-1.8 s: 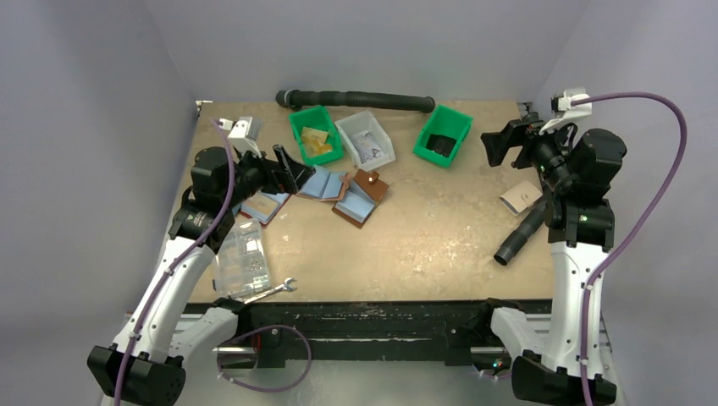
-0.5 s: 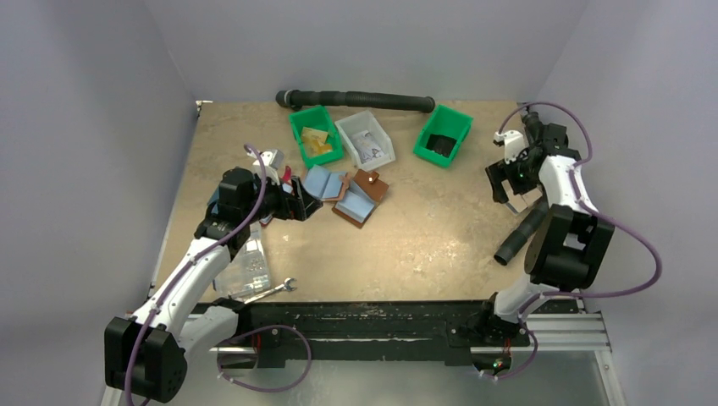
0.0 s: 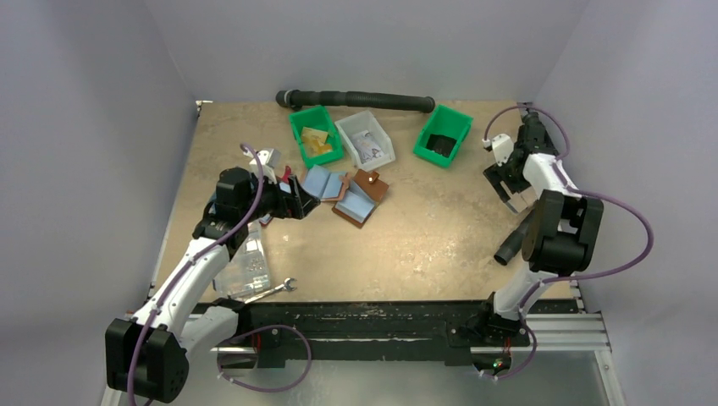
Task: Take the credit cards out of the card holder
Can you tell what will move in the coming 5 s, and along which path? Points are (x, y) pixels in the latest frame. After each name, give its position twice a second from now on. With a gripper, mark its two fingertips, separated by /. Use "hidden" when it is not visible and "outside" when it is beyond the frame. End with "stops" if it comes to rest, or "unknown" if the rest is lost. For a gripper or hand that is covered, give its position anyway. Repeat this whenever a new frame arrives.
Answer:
beige card holder: (521, 197) (520, 197) (480, 204) (420, 239) (404, 245) stops
robot's left gripper: (295, 196)/(319, 200) (295, 197)/(318, 200) (294, 196)/(318, 200) (297, 198)/(320, 201) (335, 220)/(355, 225) (353, 247)/(373, 246) (355, 248)/(374, 245) (354, 250)/(374, 246) (358, 250)/(377, 245) (376, 247)/(393, 242) (389, 248)/(401, 242)
robot's right gripper: (504, 198)/(527, 184) (507, 203)/(519, 194) (487, 203)/(487, 203) (406, 247)/(406, 246) (408, 246)/(411, 225) (403, 239)/(409, 220) (404, 243)/(411, 225) (403, 244)/(409, 228) (399, 247)/(405, 232) stops

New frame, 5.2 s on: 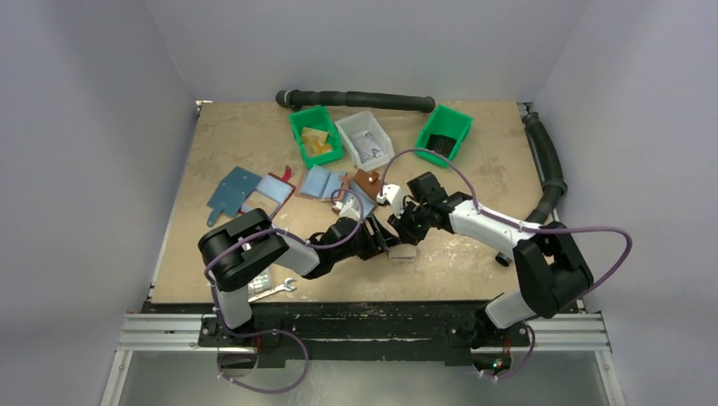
beige card holder: (402, 241) (402, 241) (403, 241) (399, 242) (393, 243) (392, 244) hidden hidden (390, 242) (386, 241) (375, 244)
robot's left gripper: (389, 248)/(400, 243) (389, 249)/(398, 245) (391, 248)/(395, 247) (387, 249)/(390, 248) (382, 250)/(385, 249) (360, 250)/(375, 248) (370, 246)/(389, 250) (387, 244)/(409, 249) (394, 246)/(415, 252) (392, 247)/(398, 249) (376, 240)/(376, 240)
robot's right gripper: (401, 240)/(404, 235) (401, 239)/(403, 236) (402, 239)/(404, 236) (409, 232)/(409, 231) (419, 235)/(420, 234) (413, 241)/(421, 232) (414, 229)/(423, 220) (425, 218)/(434, 210) stops

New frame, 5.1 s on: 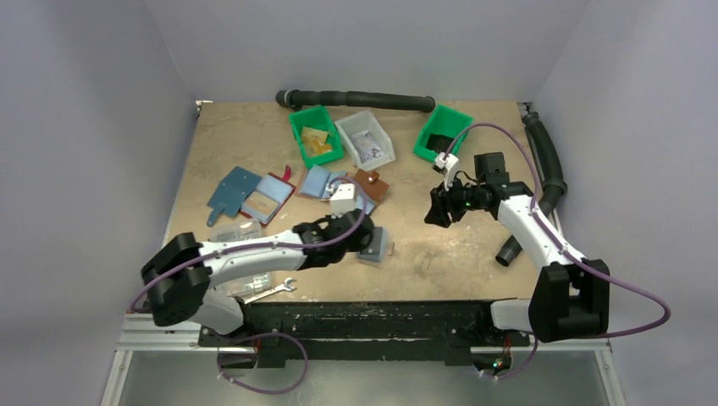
robot's left gripper: (360, 235)/(360, 235) (335, 249)/(335, 249) (320, 256)/(335, 255) (341, 234)/(362, 237) (370, 247)/(382, 250) (355, 251)/(372, 253) (355, 250)/(375, 252) (355, 250)/(372, 249) (355, 251)/(365, 249) stops
robot's right gripper: (424, 220)/(431, 211) (396, 245)/(396, 230) (375, 247)/(375, 238) (376, 245)/(376, 243) (383, 233)/(383, 232) (384, 235)/(384, 235) (383, 239)/(383, 239) (374, 242)/(374, 242) stops

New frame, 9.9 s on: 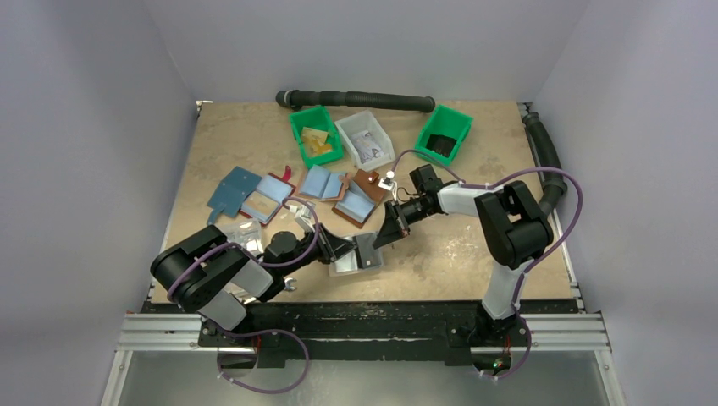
black credit card: (366, 252) (357, 257) (357, 258) (359, 258) (362, 254) (367, 249) (372, 249) (376, 249) (380, 251) (384, 254) (385, 258)
robot's left gripper: (356, 244)/(356, 244) (351, 251)/(351, 251) (349, 254)/(349, 254) (349, 252)/(349, 252) (352, 248)/(352, 248) (359, 243)/(359, 243) (371, 238)/(371, 238) (371, 241)/(371, 241) (370, 245)/(370, 245) (379, 248)/(379, 248) (379, 250)/(379, 250)
robot's right gripper: (375, 245)/(375, 245) (378, 247)/(378, 247) (381, 246)/(381, 246) (382, 247)/(384, 245) (385, 243)/(386, 236) (389, 245)/(386, 231) (392, 247)/(387, 232) (395, 249)/(390, 235) (394, 246)/(389, 232) (391, 245)/(388, 233) (384, 251)/(384, 251)

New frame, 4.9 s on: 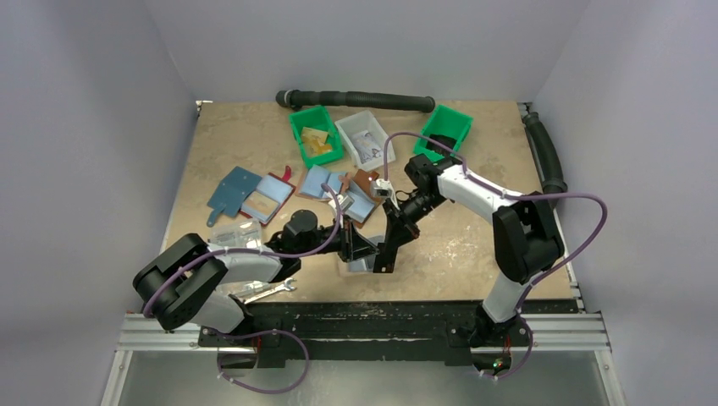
black credit card: (385, 258) (387, 255) (405, 220) (429, 152) (438, 131) (439, 128) (439, 132) (438, 136) (438, 139) stops
robot's left gripper: (379, 250)/(379, 250) (365, 238)/(373, 244) (327, 216)/(352, 224) (320, 221)/(345, 227) stops
robot's right gripper: (384, 251)/(384, 251) (386, 248)/(386, 248) (406, 213)/(406, 213) (431, 146)/(431, 146) (440, 118)/(440, 118) (440, 121)/(440, 121) (439, 124)/(439, 124) (439, 129)/(439, 129) (439, 130)/(440, 129) (441, 134)/(448, 132) (445, 133)/(456, 129)

